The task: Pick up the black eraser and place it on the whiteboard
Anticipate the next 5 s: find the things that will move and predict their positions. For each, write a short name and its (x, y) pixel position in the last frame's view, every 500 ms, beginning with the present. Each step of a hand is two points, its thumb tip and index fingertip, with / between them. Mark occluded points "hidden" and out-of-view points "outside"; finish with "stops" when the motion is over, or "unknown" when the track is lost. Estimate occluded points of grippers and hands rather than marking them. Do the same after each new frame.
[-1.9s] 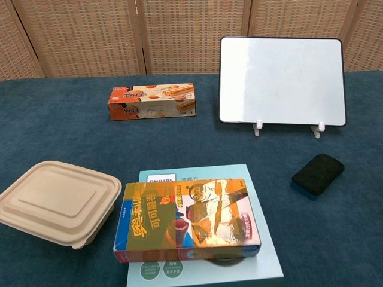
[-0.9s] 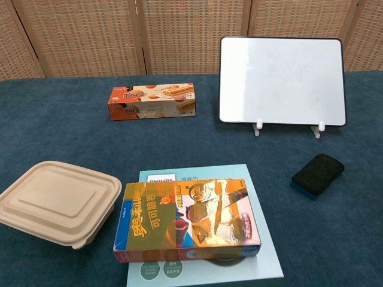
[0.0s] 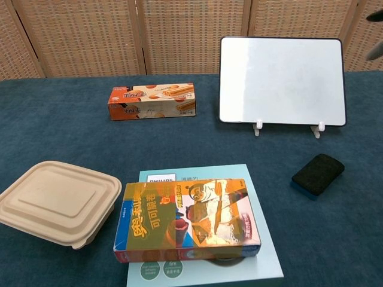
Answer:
five-fingered robot hand: (382, 90)/(367, 59) (382, 141)/(347, 112) (382, 161)/(335, 134) (366, 176)/(316, 150) (352, 174)/(305, 147) (336, 179)/(291, 153) (321, 181)/(280, 152) (322, 182)/(282, 155) (322, 184)/(287, 159) (324, 183)/(294, 160) (335, 176)/(304, 155)

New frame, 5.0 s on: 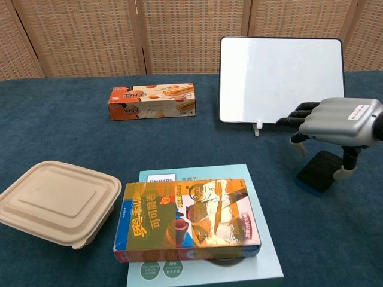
black eraser with blue base: (321, 173) (321, 173) (320, 173) (325, 176) (328, 175) (330, 157) (330, 120) (317, 90) (299, 72) (299, 72) (295, 70)
five-fingered robot hand: (335, 176)/(304, 155) (344, 178)/(314, 157) (339, 182)/(310, 160) (341, 183)/(317, 162) (343, 181)/(322, 160) (345, 163)/(324, 142) (345, 127)/(328, 104) (329, 100)/(318, 74) (308, 83)/(302, 57) (304, 83)/(301, 58) (297, 81)/(298, 57)

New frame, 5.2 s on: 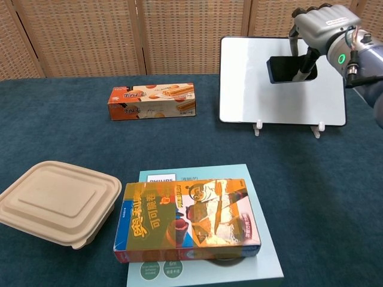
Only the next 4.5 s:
black eraser with blue base: (292, 69) (287, 69) (291, 72) (292, 74) (291, 76) (291, 78) (289, 80) stops
five-fingered robot hand: (294, 80)/(296, 56) (288, 81)/(291, 57) (290, 83)/(294, 59) (291, 86)/(296, 62) (291, 87)/(295, 64) (290, 88)/(294, 65) (289, 90)/(292, 68) (291, 91)/(295, 62) (308, 82)/(310, 25) (348, 66)/(353, 0)

